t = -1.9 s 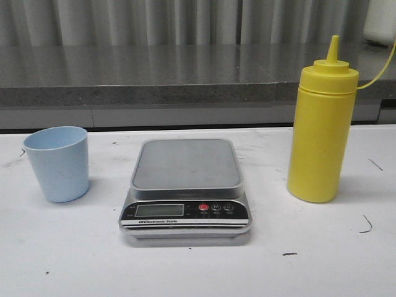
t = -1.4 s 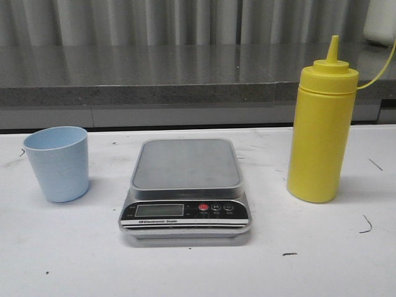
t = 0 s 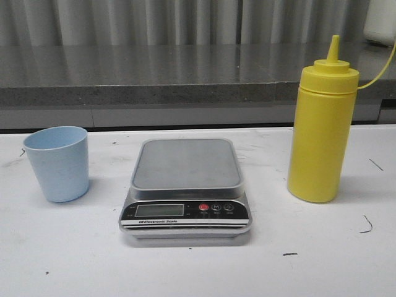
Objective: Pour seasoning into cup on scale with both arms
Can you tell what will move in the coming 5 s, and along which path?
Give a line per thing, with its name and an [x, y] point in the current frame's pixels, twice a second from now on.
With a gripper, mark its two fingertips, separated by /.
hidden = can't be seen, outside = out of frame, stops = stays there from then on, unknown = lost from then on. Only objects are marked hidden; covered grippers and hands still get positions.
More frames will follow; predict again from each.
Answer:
light blue cup: [58, 163] [58, 163] [58, 163] [58, 163] [58, 163] [59, 152] [121, 100] [166, 92] [175, 116] [178, 125] [178, 125]
robot's left gripper: outside outside outside outside/[11, 108] [22, 155]/[54, 159] [42, 159]/[44, 159] [100, 73]/[102, 73] [169, 105]/[171, 105] [170, 119]/[181, 121] [145, 55]/[168, 57] [52, 27]/[79, 28]

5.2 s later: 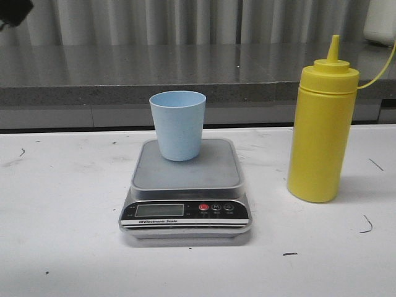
yellow squeeze bottle: [322, 128] [322, 128] [322, 128] [322, 128] [322, 128] [322, 128] [322, 128] [323, 115] [323, 97] [324, 80] [310, 73]
robot's left gripper: outside/[21, 43] outside outside stops
robot's right gripper: outside outside outside outside outside [378, 155]/outside [333, 165]/[378, 159] [314, 162]/[356, 159] [305, 157]/[338, 155] [309, 135]/[342, 130] [304, 85]/[331, 67]

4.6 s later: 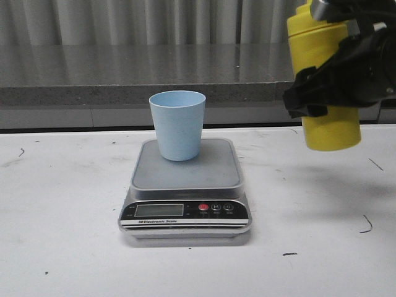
yellow squeeze bottle: [324, 75] [306, 72] [289, 69] [292, 53] [296, 43] [311, 47] [330, 55] [344, 66] [340, 92] [336, 102] [332, 111]
robot's right gripper: [309, 120]/[341, 112] [300, 76]/[324, 54] [299, 111]/[303, 79] [316, 97]/[307, 63] [322, 83]/[310, 50] [313, 91]/[312, 56] [300, 109]/[322, 83] [331, 117]/[363, 107] [322, 132]/[351, 127] [309, 148]/[335, 144] [307, 152]/[337, 148]

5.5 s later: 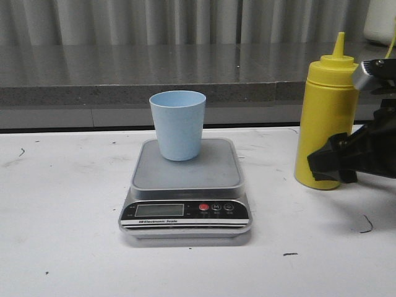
robot's right gripper: [335, 182]/[370, 178] outside outside outside outside outside outside outside outside outside outside

